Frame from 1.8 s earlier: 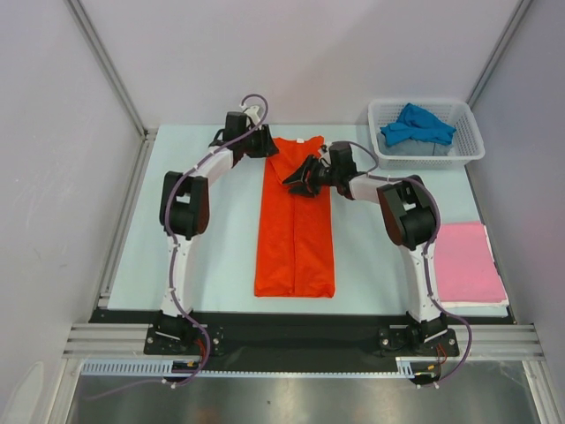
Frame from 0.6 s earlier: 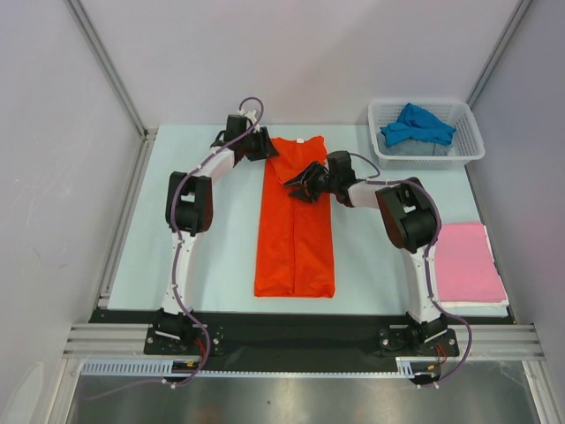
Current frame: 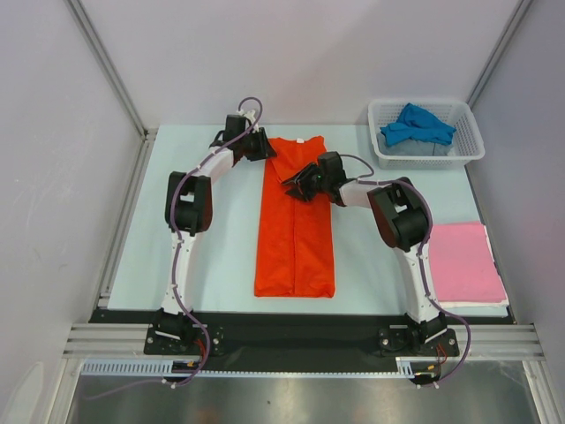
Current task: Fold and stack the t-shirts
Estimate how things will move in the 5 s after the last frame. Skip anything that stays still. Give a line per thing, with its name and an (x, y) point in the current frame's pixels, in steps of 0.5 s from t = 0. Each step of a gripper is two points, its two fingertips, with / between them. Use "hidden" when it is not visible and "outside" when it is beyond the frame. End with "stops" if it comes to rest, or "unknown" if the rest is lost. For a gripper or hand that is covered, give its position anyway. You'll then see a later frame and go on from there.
robot's left gripper: (270, 156)/(276, 155) (271, 156)/(276, 155) (272, 156)/(276, 156) (274, 159)/(274, 158) (269, 158)/(269, 158) (263, 161)/(268, 159) (285, 136)/(285, 136) (293, 158)/(293, 158) (288, 156)/(293, 151) (271, 178)/(277, 176) (293, 260)/(297, 259)
robot's right gripper: (282, 185)/(287, 192) (282, 183)/(285, 188) (283, 184)/(284, 187) (285, 187)/(285, 187) (283, 186)/(283, 186) (282, 189)/(285, 193) (290, 155)/(290, 156) (292, 179)/(292, 179) (305, 179)/(309, 183) (326, 248)/(331, 251) (323, 281)/(324, 281)

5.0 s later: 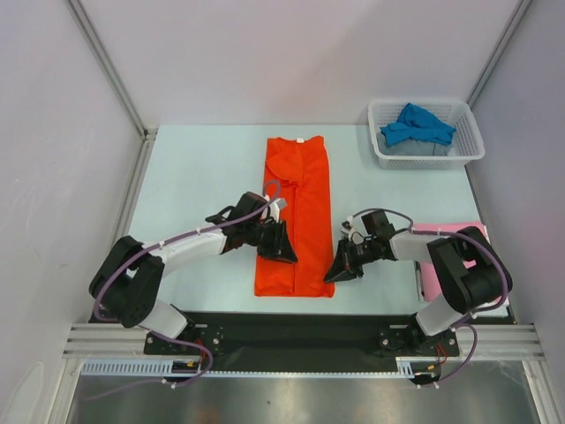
robot's left gripper: (292, 260)/(296, 260) (294, 269)/(297, 268) (271, 269)/(279, 269) (271, 286)/(271, 286) (266, 302)/(266, 302) (255, 277)/(264, 274) (249, 291)/(256, 288) (255, 291)/(260, 288) (258, 292)/(261, 291) (260, 292)/(260, 292) (260, 300)/(260, 300)
robot's right gripper: (324, 280)/(324, 280) (325, 292)/(325, 292) (336, 296)/(342, 299) (332, 294)/(332, 294) (328, 282)/(329, 282) (330, 287)/(337, 291) (331, 290)/(338, 295) (330, 291)/(337, 295) (330, 292)/(336, 296) (334, 295)/(334, 295) (337, 298)/(337, 298)

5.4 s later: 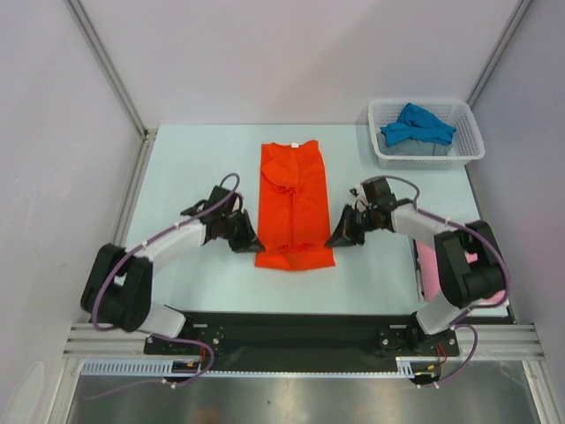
orange t-shirt: (294, 208) (294, 199) (294, 194) stops
robot's left gripper: (264, 250)/(264, 250) (266, 212)/(266, 212) (264, 203)/(264, 203) (265, 199)/(265, 199) (265, 199)/(265, 199) (252, 192)/(262, 187) (287, 199)/(289, 198) (290, 207)/(292, 206) (277, 194)/(278, 193) (269, 186)/(273, 183) (273, 210)/(275, 208)
robot's right gripper: (327, 246)/(327, 246) (323, 207)/(323, 207) (323, 200)/(323, 200) (323, 197)/(323, 197) (324, 195)/(324, 195) (330, 186)/(335, 190) (313, 201)/(314, 202) (305, 198)/(305, 198) (310, 186)/(310, 186) (322, 175)/(322, 175) (298, 198)/(298, 198)

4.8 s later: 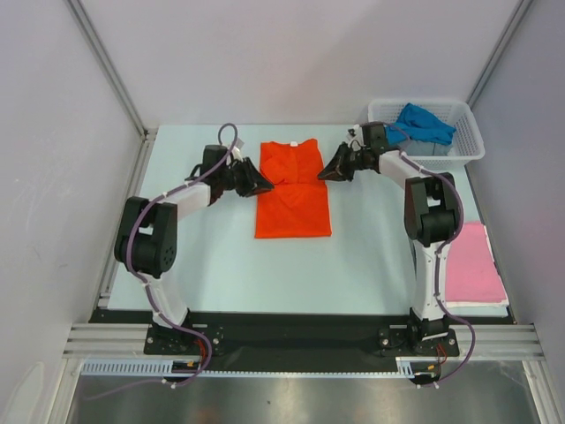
robot's left gripper: (271, 189)/(274, 187) (272, 223)/(273, 222) (270, 231)/(271, 230) (270, 231)/(270, 231) (254, 233)/(264, 228) (251, 243)/(261, 236) (252, 242)/(261, 235) (243, 209)/(256, 204) (255, 193)/(262, 190) (261, 188)/(263, 187) (261, 188)/(261, 188)
robot's right gripper: (317, 179)/(317, 179) (289, 220)/(289, 220) (291, 240)/(291, 240) (328, 237)/(328, 237) (338, 238)/(343, 241) (326, 236)/(331, 242) (326, 231)/(332, 237) (330, 198)/(338, 204) (327, 190)/(331, 193) (327, 189)/(329, 191) (325, 183)/(325, 183)

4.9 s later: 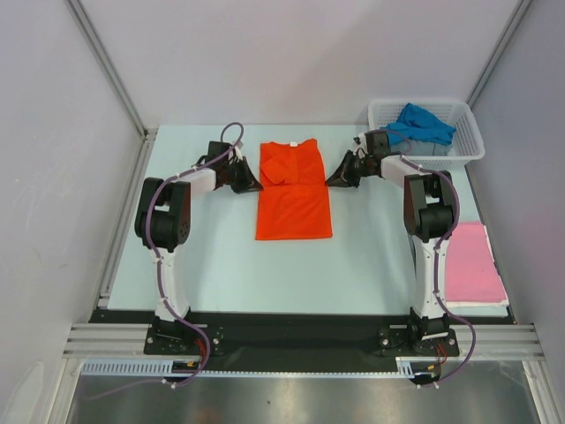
robot's left gripper: (262, 188)/(262, 188) (258, 186)/(259, 186) (239, 194)/(255, 188) (247, 190)/(257, 186) (258, 168)/(264, 163) (265, 167)/(271, 163) (264, 171)/(270, 167) (256, 175)/(266, 171) (236, 222)/(250, 216) (241, 243)/(254, 234) (251, 239)/(258, 229)
robot's right gripper: (326, 185)/(326, 185) (324, 187)/(324, 187) (332, 185)/(340, 191) (321, 163)/(324, 165) (300, 139)/(300, 139) (304, 141)/(304, 141) (317, 142)/(317, 142) (321, 139)/(322, 141) (323, 130)/(333, 136) (325, 231)/(337, 238) (323, 228)/(333, 236)

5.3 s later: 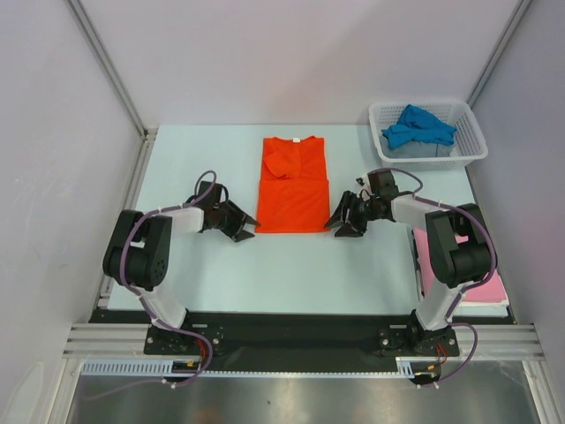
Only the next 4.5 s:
orange t-shirt: (293, 187) (293, 187) (293, 187) (293, 187) (293, 204) (293, 222) (293, 233) (292, 223) (292, 214) (292, 210)
robot's left gripper: (253, 235)/(259, 225) (256, 232)/(258, 227) (257, 230)/(257, 230) (258, 230)/(258, 230) (257, 232)/(257, 232) (258, 271)/(258, 271) (254, 290)/(254, 290) (253, 243)/(253, 243) (256, 209)/(256, 209) (256, 196)/(256, 196)
robot's right gripper: (325, 227)/(335, 234) (327, 228)/(338, 236) (326, 224)/(333, 233) (328, 228)/(330, 230) (330, 230)/(330, 230) (337, 264)/(337, 264) (341, 282)/(341, 282) (332, 231)/(332, 231) (326, 199)/(326, 199) (322, 186)/(322, 186)

